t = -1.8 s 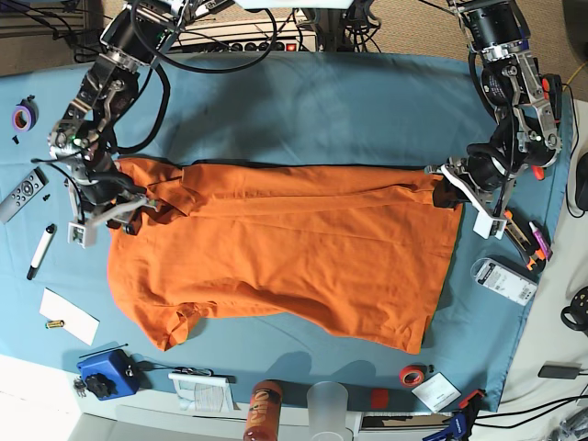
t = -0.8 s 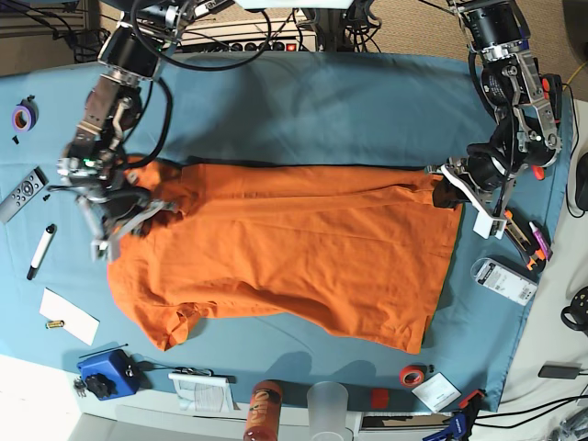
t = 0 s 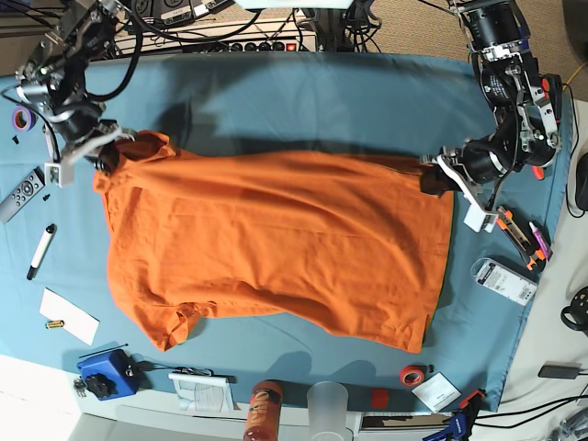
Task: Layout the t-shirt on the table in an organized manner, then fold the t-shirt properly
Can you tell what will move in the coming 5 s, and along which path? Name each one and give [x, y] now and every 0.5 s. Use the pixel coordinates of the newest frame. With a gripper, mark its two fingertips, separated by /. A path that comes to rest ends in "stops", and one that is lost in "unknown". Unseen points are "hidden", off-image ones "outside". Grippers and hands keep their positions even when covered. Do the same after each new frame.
orange t-shirt: [278, 239] [278, 226] [284, 195] [284, 200] [283, 213] [283, 219] stops
robot's left gripper: [428, 195]/[426, 195] [459, 157]/[457, 157] [486, 120]/[485, 120] [492, 153]/[491, 153] [476, 208]/[474, 208] [463, 220]/[462, 220] [479, 226]/[462, 226] [494, 193]/[478, 194] [490, 179]/[475, 181] [526, 184]/[510, 185] [512, 184]/[497, 186]
robot's right gripper: [119, 159]/[117, 159] [126, 112]/[124, 112] [127, 78]/[125, 78] [114, 134]/[112, 134] [121, 189]/[120, 189] [140, 203]/[138, 203] [138, 225]/[130, 224] [70, 212]/[64, 210] [80, 149]/[69, 144] [117, 152]/[106, 148] [140, 162]/[127, 159]

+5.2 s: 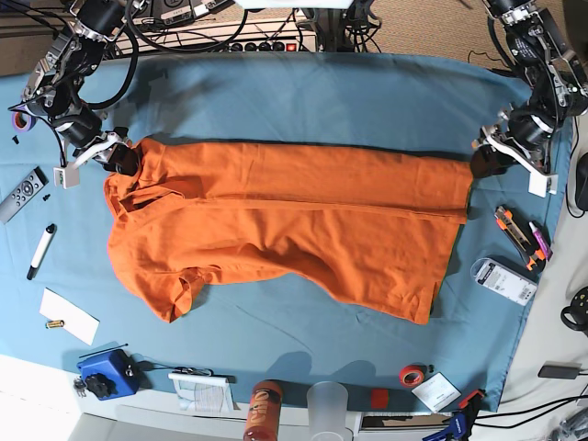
orange t-shirt: [283, 219] [283, 219] [282, 219] [276, 199] [273, 186] [272, 186] [272, 186] [272, 186] [272, 187] stops
robot's left gripper: [493, 178]/[480, 180] [476, 177]/[465, 181] [446, 177]/[445, 178] [452, 153]/[451, 153] [459, 136]/[452, 137] [483, 170]/[470, 169] [518, 194]/[496, 194] [518, 194]/[496, 194] [517, 194]/[495, 194] [519, 199]/[497, 199] [475, 246]/[452, 243]
robot's right gripper: [140, 162]/[127, 159] [139, 163]/[126, 160] [126, 163]/[124, 162] [90, 148]/[88, 148] [95, 133]/[92, 132] [49, 176]/[44, 174] [104, 277]/[96, 278] [172, 291]/[155, 294] [195, 270]/[179, 272] [177, 297]/[177, 297] [160, 291]/[159, 291]

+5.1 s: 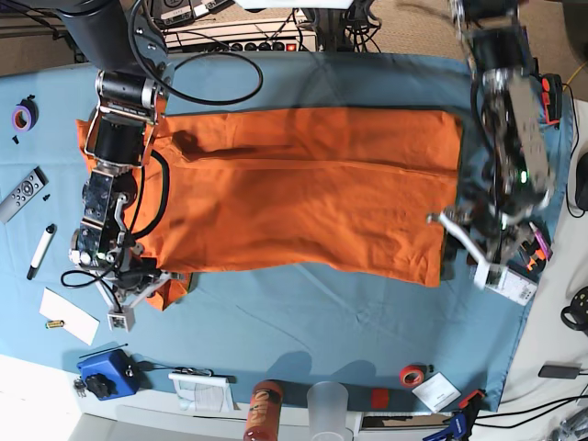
orange t-shirt: [271, 192] [271, 192] [271, 192] [271, 192] [269, 192] [269, 190] [266, 187] [259, 178] stops
robot's left gripper: [470, 266]/[447, 263] [457, 291]/[437, 291] [448, 279]/[430, 279] [429, 279]/[427, 279] [423, 269]/[422, 270] [432, 274]/[430, 274] [423, 241]/[422, 240] [443, 213]/[442, 212] [442, 206]/[441, 205] [442, 209]/[441, 208] [444, 213]/[443, 212]
robot's right gripper: [157, 283]/[157, 283] [155, 283]/[154, 283] [156, 283]/[155, 282] [157, 284]/[156, 284] [151, 295]/[150, 295] [131, 280]/[130, 280] [122, 247]/[122, 247] [98, 235]/[98, 235] [77, 199]/[76, 199] [99, 236]/[86, 236] [150, 268]/[135, 269]

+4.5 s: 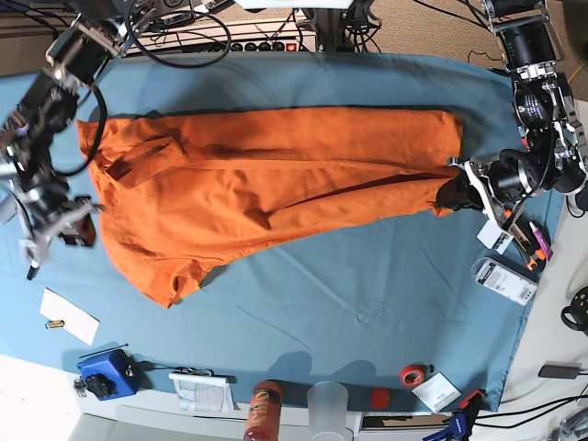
robot's left gripper: [442, 209]/[441, 208] [444, 213]/[443, 212] [444, 213]/[443, 212] [443, 213]/[441, 213] [443, 214]/[441, 214] [443, 214]/[441, 213] [439, 185]/[438, 184] [440, 183]/[438, 183] [443, 186]/[434, 181] stops
robot's right gripper: [99, 236]/[86, 236] [150, 268]/[135, 269] [188, 269]/[174, 270] [184, 268]/[184, 268] [154, 300]/[153, 300] [123, 235]/[121, 235] [95, 179]/[95, 179] [104, 162]/[104, 162] [106, 217]/[91, 217] [143, 258]/[130, 268] [149, 224]/[137, 233]

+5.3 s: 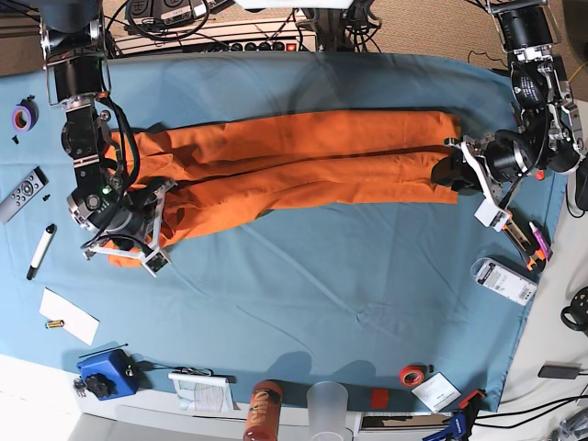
robot's right gripper: [149, 222]/[143, 227] [133, 226]/[133, 226] [104, 206]/[103, 206] [78, 198]/[61, 203] [111, 214]/[95, 211] [132, 231]/[116, 228] [125, 223]/[109, 220] [127, 233]/[111, 229] [121, 214]/[108, 209] [149, 207]/[135, 203] [139, 190]/[138, 189]

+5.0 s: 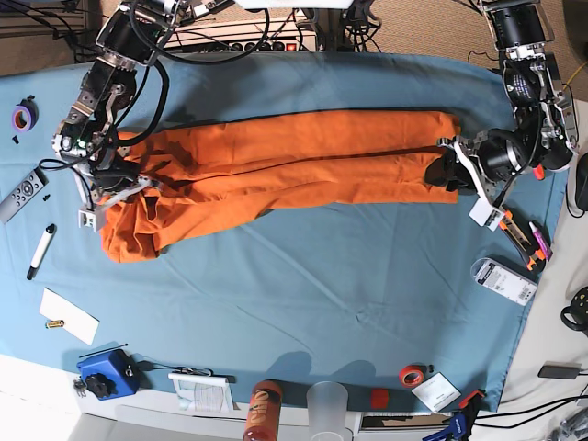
orange t-shirt: [266, 170] [262, 169] [258, 167] [254, 163] [254, 163] [254, 163] [254, 163] [253, 163] [262, 164] [284, 169] [253, 172]
robot's left gripper: [439, 190]/[429, 186] [439, 191]/[429, 186] [439, 189]/[429, 185] [435, 167]/[426, 163] [451, 162]/[441, 160] [460, 169]/[435, 160] [444, 169]/[419, 170] [425, 156]/[410, 156] [442, 168]/[440, 168] [464, 179]/[462, 178] [340, 183]/[337, 181]
robot's right gripper: [139, 190]/[138, 189] [108, 189]/[107, 189] [85, 152]/[84, 151] [85, 143]/[84, 143] [82, 143]/[81, 142] [76, 150]/[67, 147] [76, 150]/[67, 147] [75, 152]/[66, 150] [79, 165]/[70, 163] [77, 176]/[68, 174] [77, 176]/[69, 174]

